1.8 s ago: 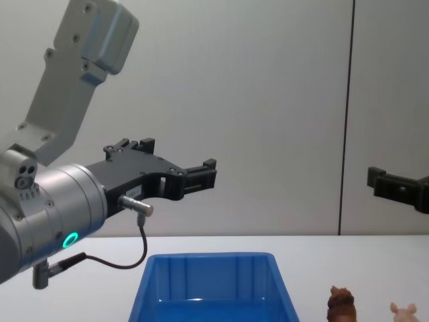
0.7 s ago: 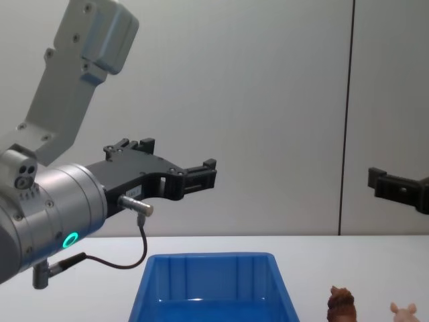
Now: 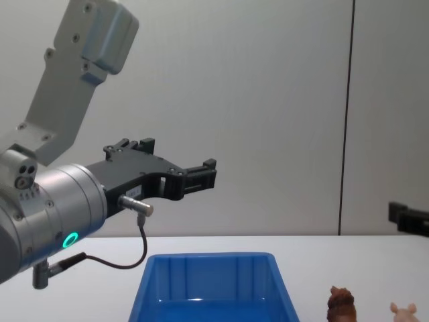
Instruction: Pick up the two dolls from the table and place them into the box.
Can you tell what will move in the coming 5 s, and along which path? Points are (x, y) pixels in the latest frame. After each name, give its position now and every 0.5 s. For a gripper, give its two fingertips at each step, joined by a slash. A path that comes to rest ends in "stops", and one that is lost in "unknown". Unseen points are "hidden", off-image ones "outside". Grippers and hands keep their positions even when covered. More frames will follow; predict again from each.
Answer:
pink toy pig: (406, 317) (406, 317) (406, 317) (406, 317) (406, 317) (403, 317) (405, 298) (386, 263) (327, 225) (252, 249) (192, 321)
right gripper: (393, 212)/(428, 202) (410, 264)/(428, 254) (406, 307)/(428, 295) outside outside outside outside (377, 275)/(401, 267) (320, 236)/(344, 229) (266, 221)/(298, 213) (248, 230)/(297, 220)

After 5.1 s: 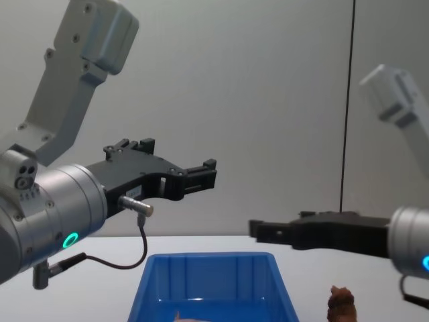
brown toy lion: (342, 311) (342, 311) (342, 311) (342, 311) (342, 311) (342, 311) (335, 307) (338, 262) (300, 217) (238, 314) (237, 313)
right gripper: (253, 229)/(305, 219) (316, 240)/(371, 231) (341, 285)/(397, 277) (334, 319)/(390, 311) (324, 321)/(377, 321) outside (339, 321)/(361, 319) (338, 273)/(360, 267) (302, 229)/(324, 223) (244, 240)/(282, 233) (257, 243)/(309, 234)

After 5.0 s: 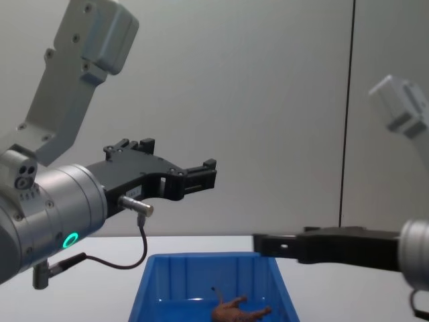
blue ball: hidden hidden hidden hidden hidden hidden hidden hidden hidden (68, 315) (110, 256)
left gripper: (149, 146)/(211, 168) (148, 148)/(210, 170) (120, 158)/(182, 182) (76, 193)/(139, 216) (48, 241)/(111, 264) (28, 287)/(92, 308) (24, 315)/(87, 321) outside outside (56, 313)/(88, 321) (97, 253)/(128, 262)
right gripper: (257, 243)/(309, 234) (299, 249)/(351, 238) (316, 251)/(369, 239) (321, 252)/(374, 240) stops

